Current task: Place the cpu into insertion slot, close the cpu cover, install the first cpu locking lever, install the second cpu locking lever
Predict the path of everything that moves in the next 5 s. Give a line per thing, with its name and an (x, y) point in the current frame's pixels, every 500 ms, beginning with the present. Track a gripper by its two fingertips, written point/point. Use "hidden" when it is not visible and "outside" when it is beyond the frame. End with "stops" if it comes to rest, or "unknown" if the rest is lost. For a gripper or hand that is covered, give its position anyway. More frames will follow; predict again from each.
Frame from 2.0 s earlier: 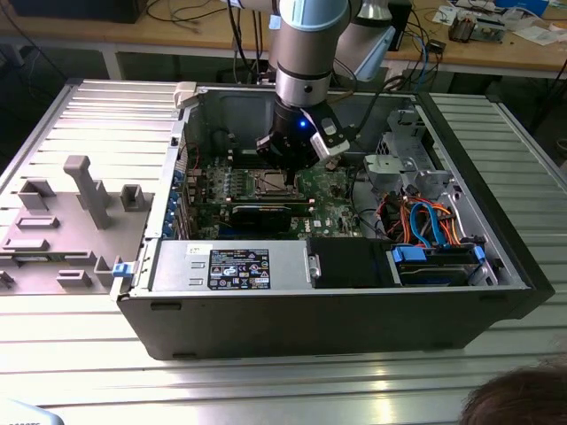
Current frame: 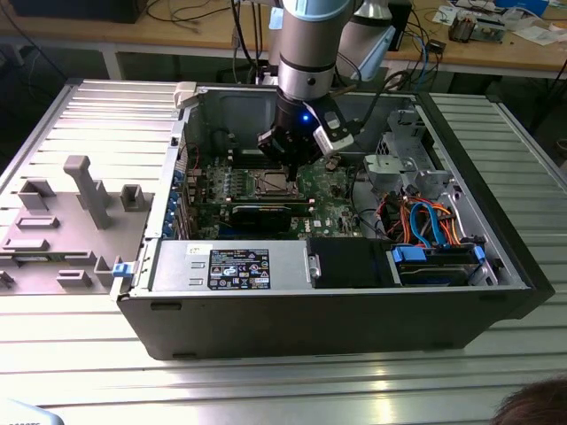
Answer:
gripper: (291, 178)/(291, 178) (291, 175)/(291, 175) (292, 173)/(291, 173) (292, 173)/(291, 173) (292, 172)/(291, 172) (292, 172)/(291, 172) (292, 171)/(291, 171) (291, 168)/(291, 168) (291, 165)/(291, 165) stops

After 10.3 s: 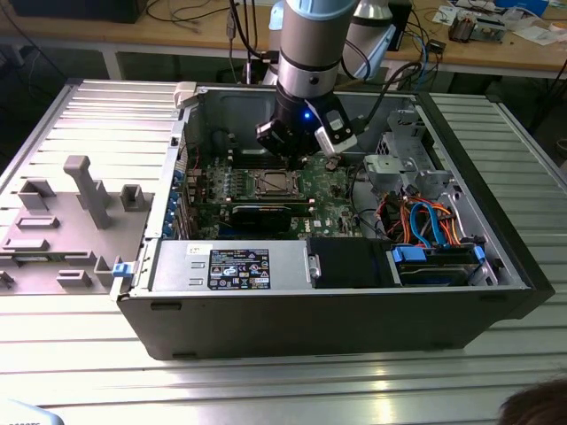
gripper: (291, 167)/(291, 167) (291, 167)/(291, 167) (291, 168)/(290, 168) (290, 168)/(290, 168) (285, 169)/(285, 169) (283, 172)/(283, 172) (283, 173)/(282, 173) (282, 177)/(282, 177) (281, 178)/(281, 178) (280, 182)/(280, 182) (278, 183)/(278, 183)

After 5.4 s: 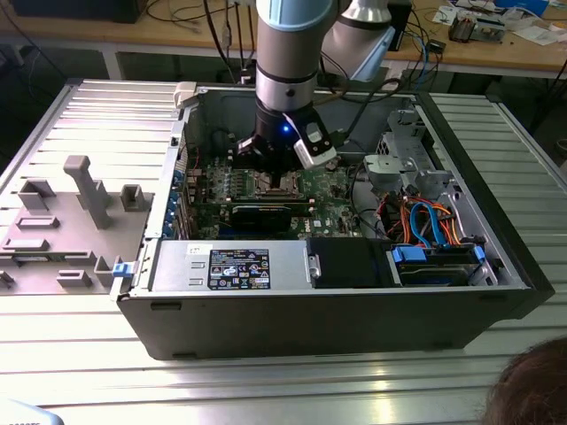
gripper: (275, 184)/(275, 184) (273, 185)/(273, 185) (270, 188)/(270, 188) (269, 189)/(268, 189) (262, 192)/(261, 192) (255, 194)/(255, 194) (254, 194)/(253, 194) (253, 194)/(253, 194) (253, 194)/(252, 194) (254, 189)/(254, 189) (260, 189)/(259, 189)

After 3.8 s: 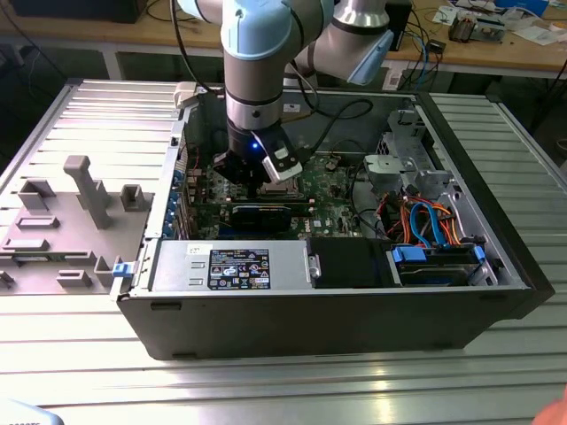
metal CPU locking lever: (273, 185) (274, 185) (276, 184) (278, 184) (282, 182) (287, 182) (291, 183) (294, 183) (296, 184) stops
gripper: (253, 194)/(252, 194) (253, 190)/(253, 190) (257, 189)/(257, 189) (264, 189)/(264, 189) (274, 189)/(273, 189) (281, 189)/(281, 189) (287, 188)/(287, 188) (293, 185)/(292, 185) (296, 182)/(296, 182) (297, 174)/(297, 174) (298, 170)/(297, 170)

